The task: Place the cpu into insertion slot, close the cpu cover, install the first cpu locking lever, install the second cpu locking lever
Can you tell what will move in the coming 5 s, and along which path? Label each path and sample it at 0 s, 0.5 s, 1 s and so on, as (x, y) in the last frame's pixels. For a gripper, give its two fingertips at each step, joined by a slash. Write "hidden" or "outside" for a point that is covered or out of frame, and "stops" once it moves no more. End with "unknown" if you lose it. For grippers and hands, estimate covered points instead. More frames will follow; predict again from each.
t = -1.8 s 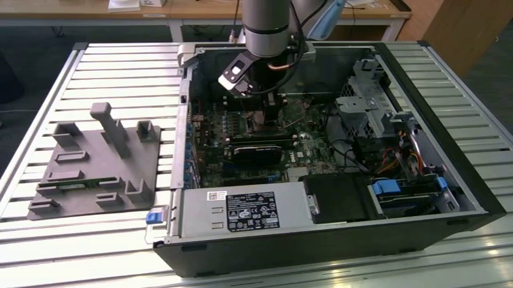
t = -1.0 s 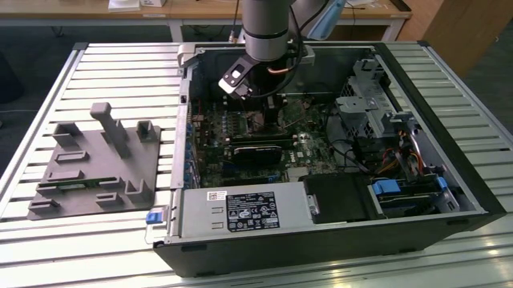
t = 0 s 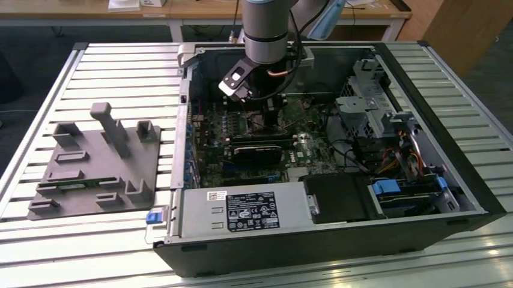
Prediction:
gripper: (268, 134)/(265, 121) (268, 134)/(265, 121) (268, 134)/(265, 121) (268, 135)/(265, 119) (268, 135)/(265, 119) (268, 134)/(265, 118) (269, 131)/(266, 115) (268, 126)/(266, 116) (267, 123)/(266, 119) stops

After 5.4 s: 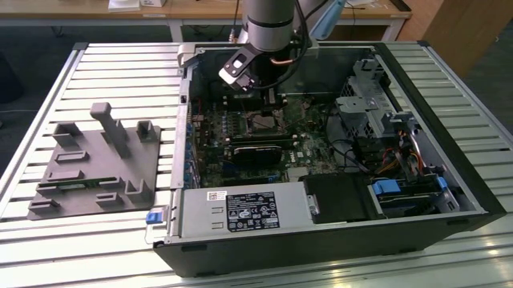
gripper: (266, 120)/(266, 120) (267, 118)/(267, 118) (267, 115)/(267, 115) (268, 110)/(267, 110) (268, 105)/(268, 105) (268, 106)/(268, 106) (270, 107)/(270, 107) (279, 107)/(279, 106) (282, 106)/(282, 106) (286, 106)/(286, 106) (289, 107)/(289, 107)

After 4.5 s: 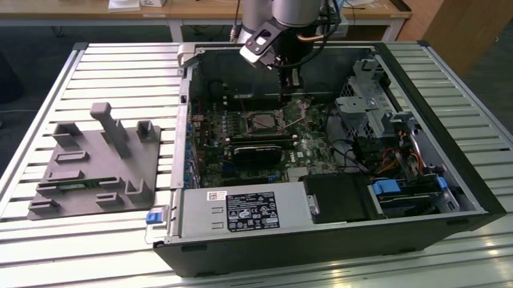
gripper: (286, 106)/(286, 106) (289, 107)/(289, 107) (292, 108)/(292, 108) (295, 109)/(295, 109) (298, 109)/(298, 109) (300, 109)/(300, 109) (302, 109)/(302, 109) (305, 108)/(305, 108) (308, 108)/(308, 108) stops

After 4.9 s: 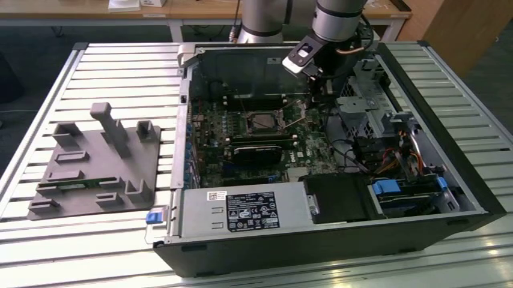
metal CPU socket cover: (293, 114) (292, 113) (291, 113) (290, 112) (284, 114) (277, 116) (270, 118) (264, 120) stops
gripper: (311, 111)/(311, 111) (308, 112)/(308, 112) (305, 111)/(305, 111) (302, 111)/(302, 110) (295, 111)/(295, 111) (289, 111)/(289, 111) (286, 112)/(286, 112) (285, 113)/(284, 113) (279, 115)/(279, 115) (273, 117)/(273, 116) (269, 119)/(269, 119)

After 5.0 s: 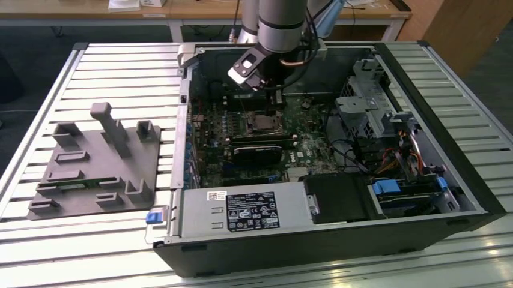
gripper: (269, 119)/(269, 119) (262, 120)/(262, 120) (259, 122)/(259, 122) (257, 124)/(257, 124) (257, 125)/(257, 125) (257, 126)/(257, 125) (258, 125)/(258, 125) (258, 123)/(258, 123) (259, 123)/(259, 123) (262, 123)/(262, 123) (264, 123)/(264, 123)

